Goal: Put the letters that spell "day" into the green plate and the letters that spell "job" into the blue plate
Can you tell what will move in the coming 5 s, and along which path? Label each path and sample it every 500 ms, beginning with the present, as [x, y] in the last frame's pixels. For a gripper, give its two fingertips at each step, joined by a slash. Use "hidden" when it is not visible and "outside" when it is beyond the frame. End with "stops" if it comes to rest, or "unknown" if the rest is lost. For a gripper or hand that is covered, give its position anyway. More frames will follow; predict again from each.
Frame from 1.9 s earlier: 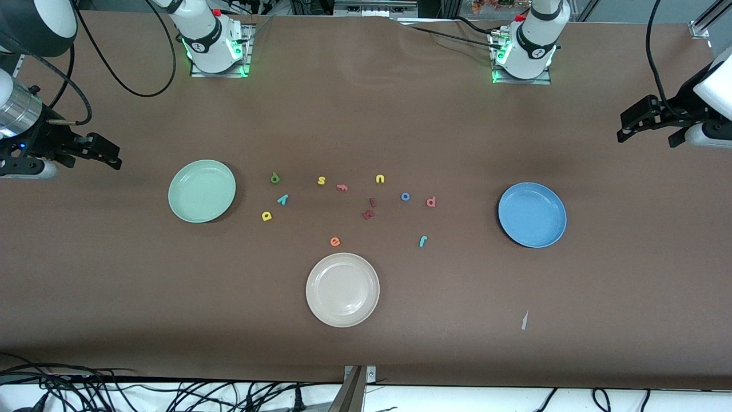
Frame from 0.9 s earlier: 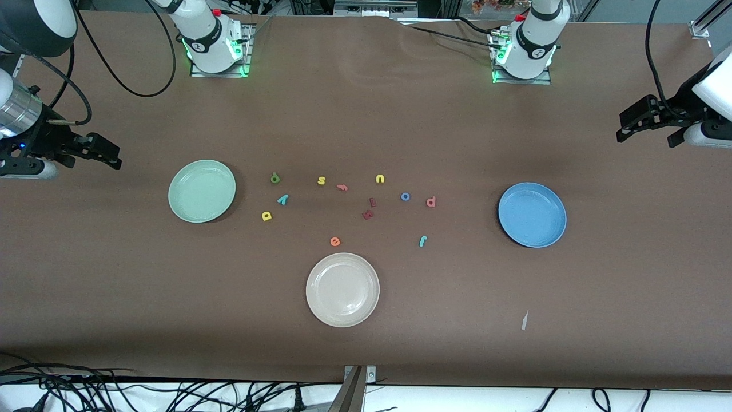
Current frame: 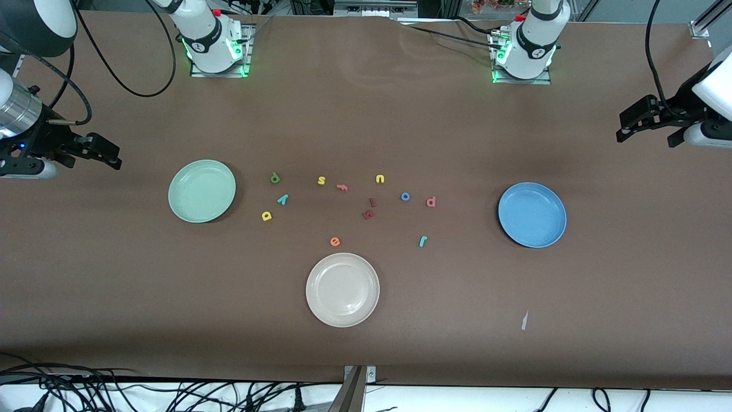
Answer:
robot's left gripper: [619, 138]/[666, 142] [619, 138]/[666, 142] [618, 138]/[666, 142] [618, 138]/[666, 142] [618, 138]/[666, 143] [614, 142]/[661, 146] [607, 149]/[652, 154] [597, 159]/[640, 164] [542, 181]/[582, 189] [473, 192]/[510, 200] [441, 198]/[474, 206]
robot's right gripper: [76, 164]/[118, 166] [76, 164]/[118, 166] [76, 164]/[118, 166] [88, 168]/[129, 170] [161, 187]/[198, 192] [210, 192]/[242, 202] [256, 200]/[279, 215] [259, 204]/[275, 216] stops

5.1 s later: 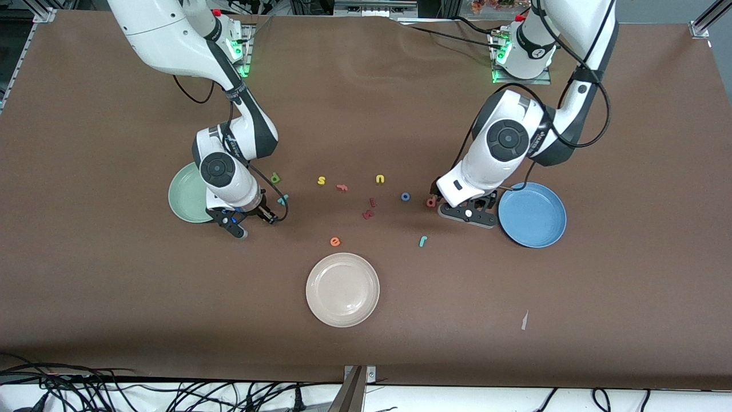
robot's left gripper: [440, 198]/[472, 206] [429, 200]/[459, 208] [425, 202]/[452, 209] [420, 198]/[445, 204] [427, 202]/[437, 205] [429, 205]/[438, 207] [460, 208]/[469, 211] [511, 211]/[520, 216] [512, 209]/[536, 221] [470, 214]/[498, 232] [433, 228]/[462, 243]
robot's right gripper: [259, 210]/[271, 220] [263, 213]/[270, 219] [260, 213]/[267, 218] [213, 198]/[223, 203] [188, 189]/[198, 193] [185, 187]/[195, 191] [186, 190]/[196, 194] [195, 201]/[203, 205] [189, 201]/[215, 212] [243, 195]/[269, 209] [270, 198]/[286, 209]

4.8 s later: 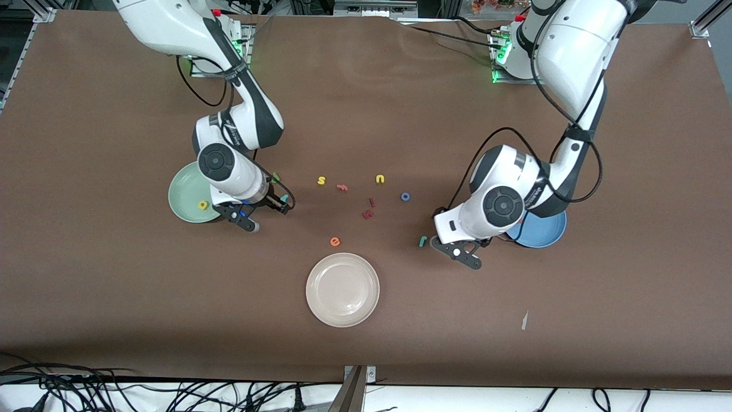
teal letter y: [282, 199] hidden hidden hidden hidden hidden hidden hidden [213, 175] stops
robot's left gripper: [441, 223]/[469, 239] [419, 240]/[448, 253] [413, 245]/[440, 256] [411, 239]/[435, 249] [415, 238]/[431, 245] [424, 243]/[427, 244] [441, 239]/[445, 241] [483, 233]/[487, 235] [513, 220]/[516, 222] [516, 215]/[529, 221] [464, 204]/[495, 210]
robot's right gripper: [266, 198]/[283, 209] [271, 198]/[287, 208] [276, 198]/[287, 205] [280, 200]/[286, 204] [239, 203]/[247, 206] [207, 178]/[214, 181] [200, 174]/[219, 180] [234, 170]/[258, 184] [263, 172]/[281, 188] [272, 174]/[286, 188] [277, 180]/[283, 185]

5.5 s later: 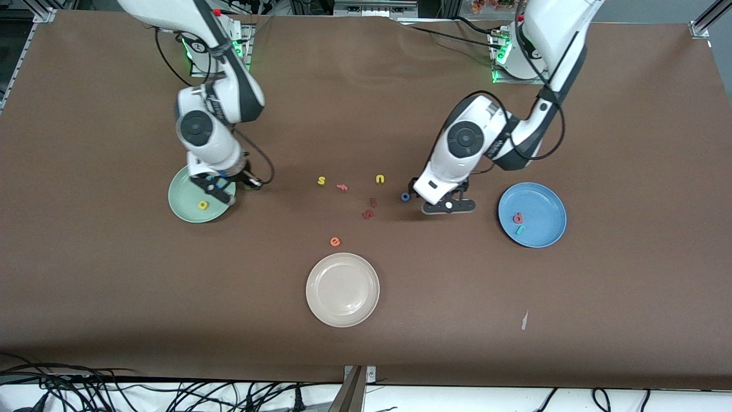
robot's left gripper: [419, 194]/[449, 193] [395, 199]/[424, 194] [390, 197]/[415, 193] [396, 198]/[414, 195] [397, 199]/[412, 196] [399, 198]/[409, 197] [404, 200]/[412, 198] [443, 212]/[453, 212] [502, 227]/[512, 228] [529, 229]/[539, 232] [531, 221]/[551, 226]
robot's right gripper: [248, 182]/[255, 187] [182, 183]/[190, 186] [176, 180]/[200, 188] [153, 181]/[188, 186] [97, 178]/[139, 179] [80, 179]/[125, 181] [74, 173]/[117, 174] [68, 163]/[110, 164] [77, 152]/[120, 152] stops

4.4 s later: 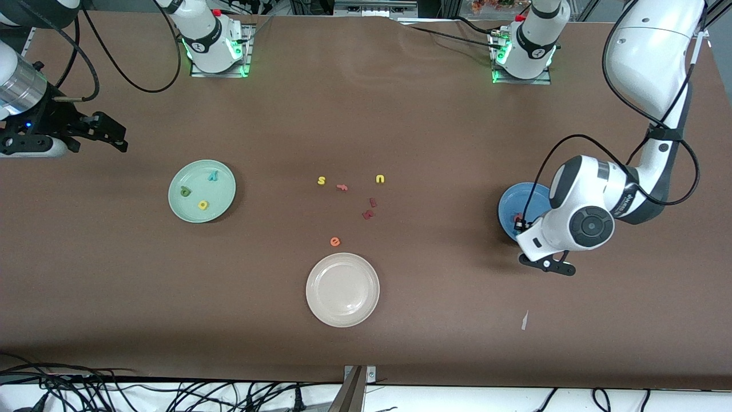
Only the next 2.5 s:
robot's left gripper: [527, 230]/[537, 232] [532, 222]/[549, 227] [542, 221]/[576, 228] [585, 215]/[623, 217] [613, 206]/[654, 204] [622, 182]/[668, 180]

